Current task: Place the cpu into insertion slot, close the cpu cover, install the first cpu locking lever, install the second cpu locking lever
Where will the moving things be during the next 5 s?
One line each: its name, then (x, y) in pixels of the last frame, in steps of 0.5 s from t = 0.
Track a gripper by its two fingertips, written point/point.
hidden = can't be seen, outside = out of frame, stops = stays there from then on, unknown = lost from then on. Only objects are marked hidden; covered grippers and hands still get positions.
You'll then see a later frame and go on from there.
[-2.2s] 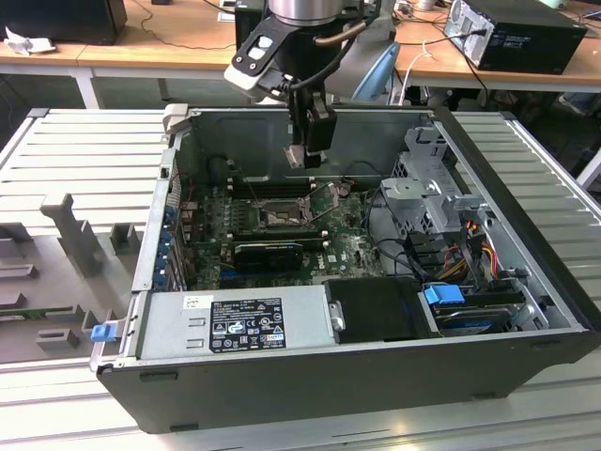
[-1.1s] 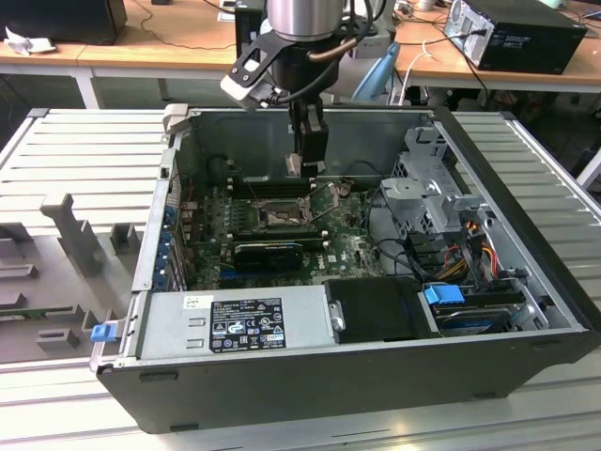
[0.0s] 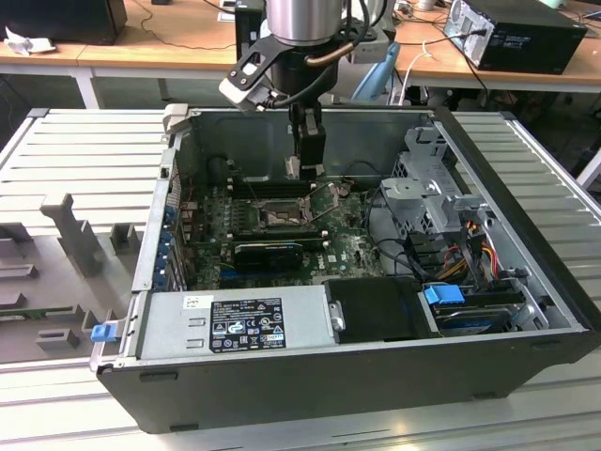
square silver CPU: (303, 167) (303, 168) (301, 170) (299, 175) (298, 179) (297, 181) (296, 186) (294, 193) (293, 198) (292, 203) (291, 206)
gripper: (307, 179)/(303, 159) (306, 180)/(302, 160) (304, 181)/(302, 161) (302, 187)/(299, 167) (301, 190)/(297, 170) (300, 192)/(296, 172) (298, 197)/(295, 177) (297, 205)/(294, 184) (296, 208)/(292, 187) (294, 215)/(291, 195) (292, 219)/(290, 199)

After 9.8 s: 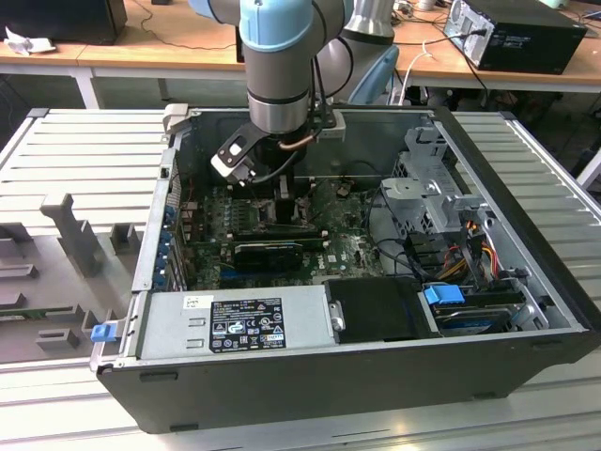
gripper: (284, 224)/(282, 205) (283, 225)/(281, 206) (283, 225)/(281, 206) (284, 226)/(281, 204) (284, 225)/(281, 202) (284, 222)/(281, 199) (283, 217)/(282, 203) (282, 209)/(282, 208) stops

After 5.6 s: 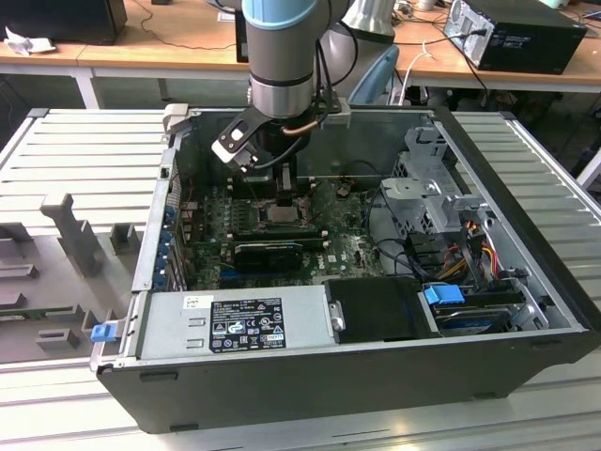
gripper: (284, 206)/(284, 205) (285, 206)/(285, 205) (286, 205)/(286, 204) (288, 203)/(288, 202) (289, 200)/(289, 200) (292, 200)/(292, 200) (293, 199)/(292, 199) (293, 199)/(293, 198) stops

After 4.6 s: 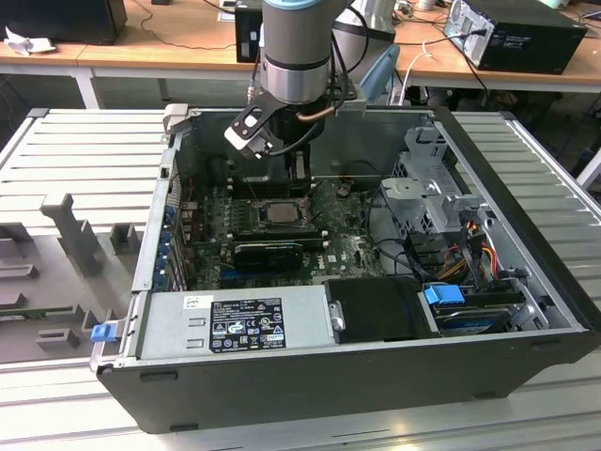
gripper: (295, 197)/(295, 196) (296, 195)/(296, 194) (297, 191)/(297, 191) (299, 191)/(298, 190) (300, 190)/(300, 190) (300, 190)/(300, 190) (303, 190)/(303, 189) (305, 189)/(305, 189) (306, 188)/(306, 188) stops

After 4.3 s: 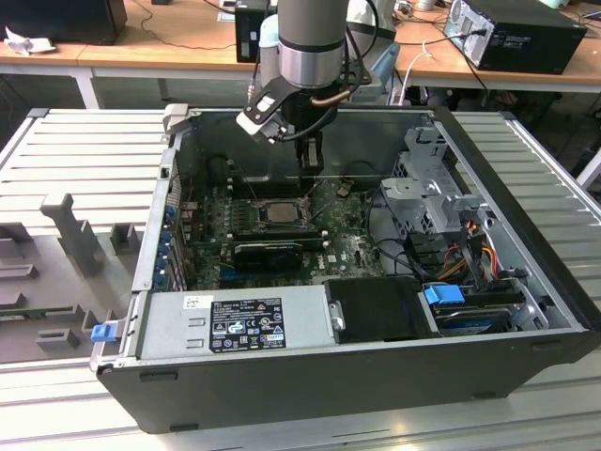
gripper: (306, 187)/(306, 186) (306, 184)/(306, 184) (313, 183)/(313, 183) (315, 183)/(315, 183) (318, 183)/(318, 182) (320, 183)/(320, 182) (322, 182)/(322, 182) (327, 182)/(327, 182) (332, 182)/(332, 182) (336, 182)/(335, 182) (339, 182)/(339, 182)

